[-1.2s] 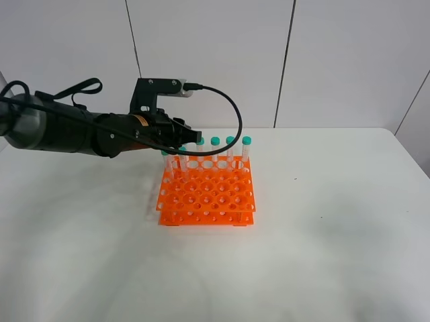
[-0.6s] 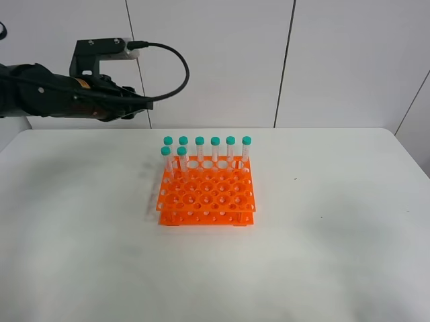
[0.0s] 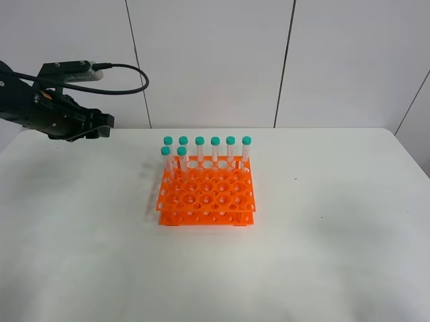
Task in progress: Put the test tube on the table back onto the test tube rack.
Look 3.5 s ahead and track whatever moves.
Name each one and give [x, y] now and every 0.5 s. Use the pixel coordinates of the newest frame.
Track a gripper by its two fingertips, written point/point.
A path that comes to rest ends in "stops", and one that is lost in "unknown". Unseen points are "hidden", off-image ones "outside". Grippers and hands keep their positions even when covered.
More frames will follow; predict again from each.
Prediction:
black robot gripper: [113, 121]/[109, 133] [105, 136]/[105, 144] [74, 121]/[73, 131] outside outside outside outside outside

